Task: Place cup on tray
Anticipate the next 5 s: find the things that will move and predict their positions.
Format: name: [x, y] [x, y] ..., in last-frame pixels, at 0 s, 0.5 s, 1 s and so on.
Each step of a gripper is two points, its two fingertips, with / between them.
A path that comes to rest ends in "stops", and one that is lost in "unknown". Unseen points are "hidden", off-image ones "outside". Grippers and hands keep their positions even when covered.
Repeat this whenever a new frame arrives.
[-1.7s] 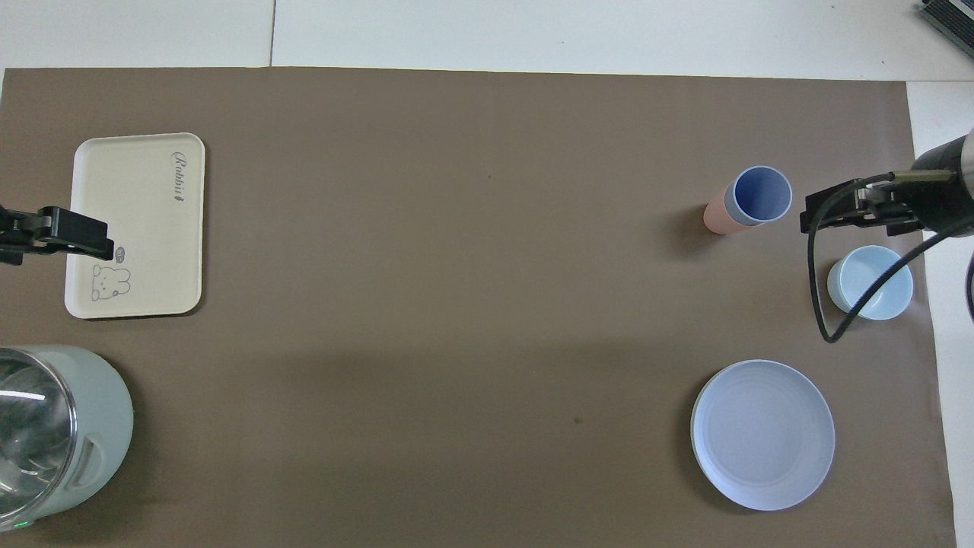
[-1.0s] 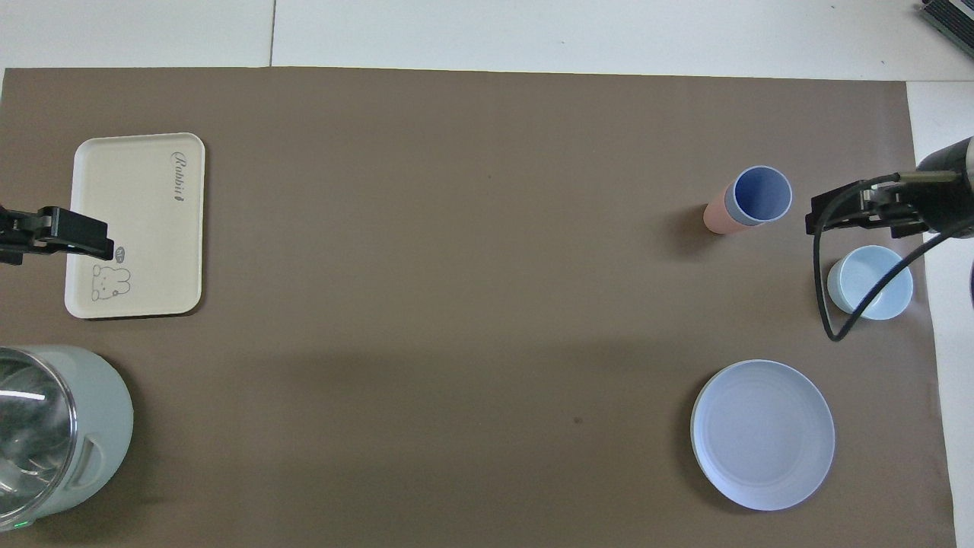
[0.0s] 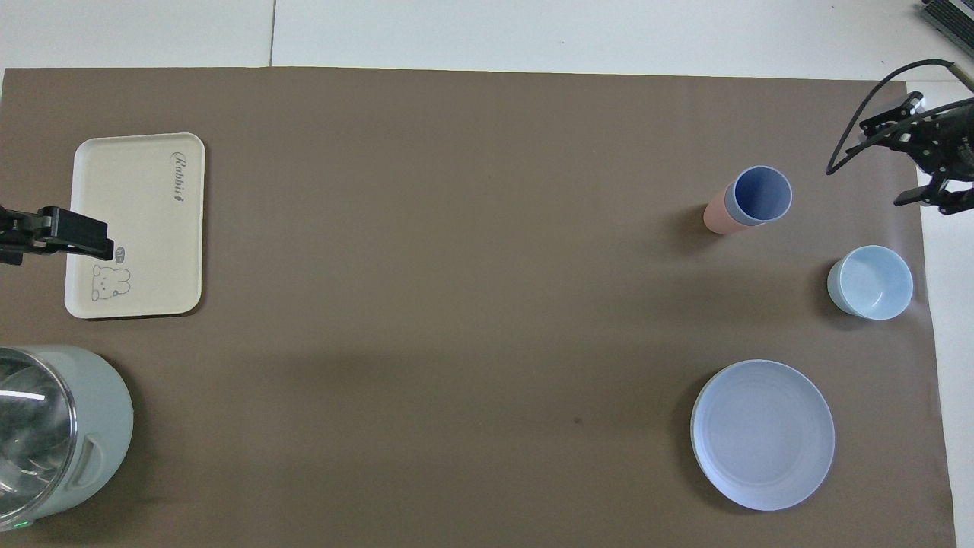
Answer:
blue cup: [752, 199] [752, 199] [752, 199] [752, 199] [749, 201] [746, 202] [746, 202] [746, 202] [734, 209] [700, 214] [659, 215]
pink cup: [738, 207] [738, 207] [738, 207] [738, 207] [736, 208] [734, 210] [734, 210] [734, 210] [728, 213] [700, 215] [662, 216]
robot's right gripper: [890, 186]/[850, 137] [833, 197]/[808, 149] [781, 213]/[763, 165] [750, 230]/[736, 181] [739, 235]/[728, 183] [737, 237]/[726, 185] [751, 234]/[746, 182] [729, 236]/[727, 184] [717, 241]/[714, 189] [690, 245]/[684, 200] [643, 242]/[635, 195]

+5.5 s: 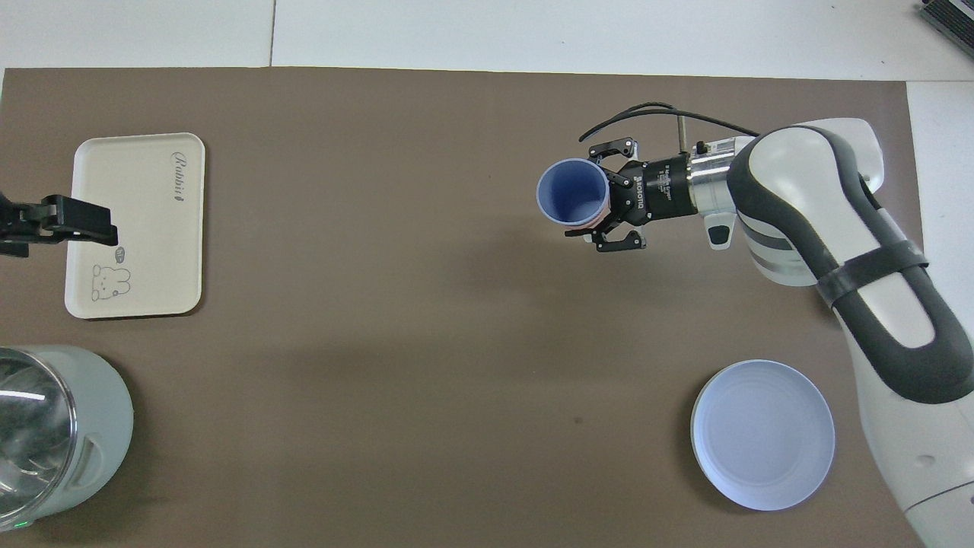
blue cup: [575, 193] [493, 198] [485, 197] [487, 195] [488, 190] [489, 184] [458, 170] [326, 167] [188, 163] [91, 185] [81, 204]
pink cup: [580, 198] [502, 205] [494, 205] [497, 203] [499, 199] [503, 195] [516, 179] [581, 161] [663, 169] [712, 190] [727, 216]
robot's left gripper: [108, 236]/[23, 247] [242, 187]/[175, 227] [374, 165]/[321, 221] [444, 156]/[404, 208] [470, 171]/[436, 212] [464, 187]/[457, 196] [433, 176]/[430, 180] [282, 182]/[279, 186] [133, 167]/[129, 169] [30, 190]/[27, 192] [38, 213]/[35, 215]
robot's right gripper: [568, 231]/[563, 180] [491, 239]/[490, 185] [486, 237]/[487, 183] [488, 233]/[489, 179] [488, 233]/[489, 179] [491, 227]/[495, 175] [493, 215]/[500, 162] [565, 191]/[576, 143] [645, 198]/[654, 155] [699, 221]/[707, 177] [711, 242]/[720, 199]

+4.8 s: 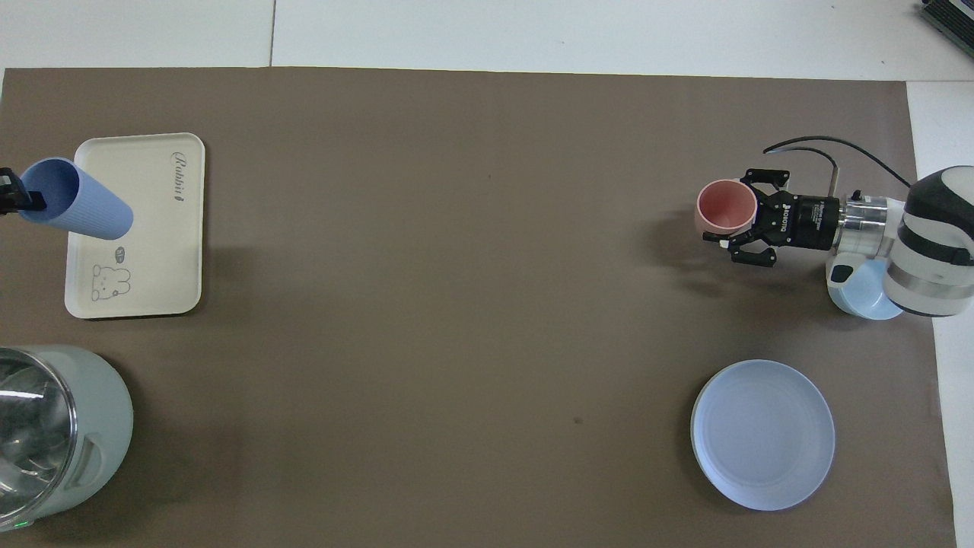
blue cup: [76, 198] [88, 211] [99, 215] [110, 215] stops
pink cup: [726, 209] [728, 227] [730, 237] stops
robot's left gripper: [34, 209]/[31, 210] [50, 215]/[47, 216] [67, 208]/[64, 209] [94, 206]/[74, 212] [58, 199]/outside [134, 249]/[61, 243] [189, 265]/[114, 262] [122, 262]/[34, 259] stops
robot's right gripper: [704, 237]/[712, 194] [707, 252]/[715, 209] [708, 265]/[718, 211] [724, 266]/[735, 213] [779, 274]/[773, 222] [831, 274]/[785, 245] [825, 268]/[763, 258] [810, 265]/[742, 262] [848, 234]/[768, 234] [877, 219]/[795, 216] [901, 215]/[817, 210]

